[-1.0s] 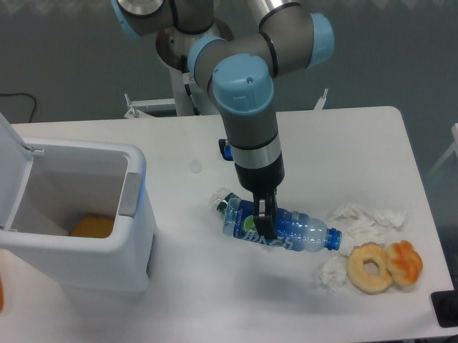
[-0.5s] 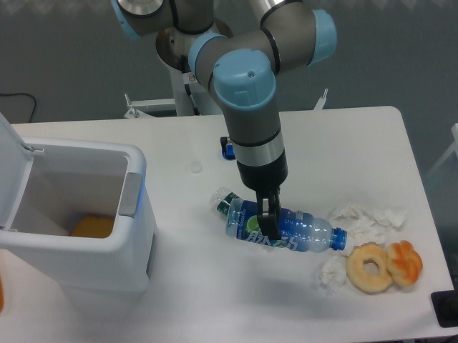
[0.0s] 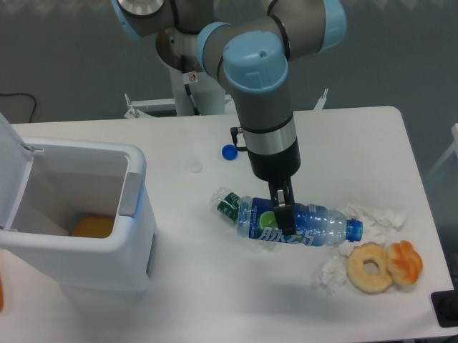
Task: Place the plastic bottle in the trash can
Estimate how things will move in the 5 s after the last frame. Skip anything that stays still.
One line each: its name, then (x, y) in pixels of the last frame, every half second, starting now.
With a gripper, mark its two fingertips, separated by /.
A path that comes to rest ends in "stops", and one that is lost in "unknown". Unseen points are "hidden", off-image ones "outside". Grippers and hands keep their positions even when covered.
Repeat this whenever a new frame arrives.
blue-labelled plastic bottle: (295, 224) (281, 219) (266, 214) (224, 189) (182, 164) (162, 161) (148, 163) (150, 171) (152, 171) (134, 176) (120, 182)
gripper: (292, 230)/(289, 204) (291, 233)/(280, 210) (273, 219)/(256, 199) (218, 200)/(197, 185) (174, 165)/(157, 153) (167, 155)/(153, 144) (146, 162)/(141, 148) (137, 174)/(139, 157) (149, 173)/(154, 155) (121, 178)/(130, 160) (106, 188)/(116, 167)

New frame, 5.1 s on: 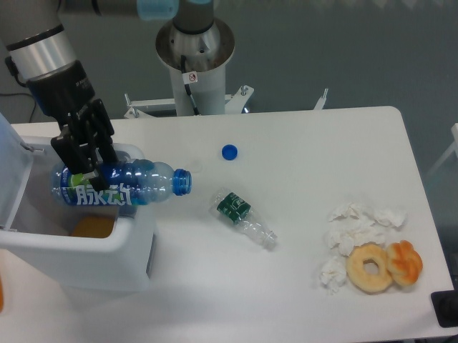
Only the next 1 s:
blue-labelled plastic bottle: (117, 183) (108, 184) (79, 217)
gripper: (104, 189)/(115, 168) (96, 181)/(111, 156) (91, 175)/(106, 151)

